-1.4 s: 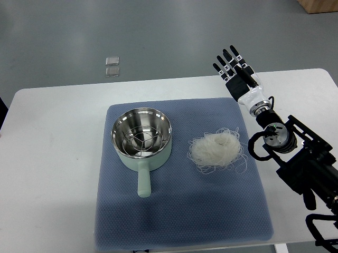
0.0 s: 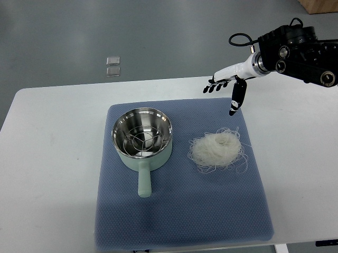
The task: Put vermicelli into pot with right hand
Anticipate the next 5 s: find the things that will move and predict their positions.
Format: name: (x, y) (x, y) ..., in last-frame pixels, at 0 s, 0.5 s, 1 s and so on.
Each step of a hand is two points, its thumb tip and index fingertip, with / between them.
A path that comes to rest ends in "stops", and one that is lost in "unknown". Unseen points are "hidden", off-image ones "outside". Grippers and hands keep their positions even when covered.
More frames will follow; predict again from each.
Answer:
white vermicelli bundle: (217, 150) (216, 150) (216, 151) (215, 152) (220, 144) (233, 104) (211, 66) (148, 93) (133, 116) (139, 123) (145, 131)
right five-fingered robot hand: (231, 114)/(204, 92) (229, 131)/(203, 108) (226, 148)/(203, 125) (224, 159)/(204, 135) (224, 150)/(211, 126) (234, 106)/(224, 79) (213, 68)/(200, 37) (149, 94)/(136, 67) (133, 113)/(120, 87) (141, 106)/(124, 76) (149, 99)/(129, 65)

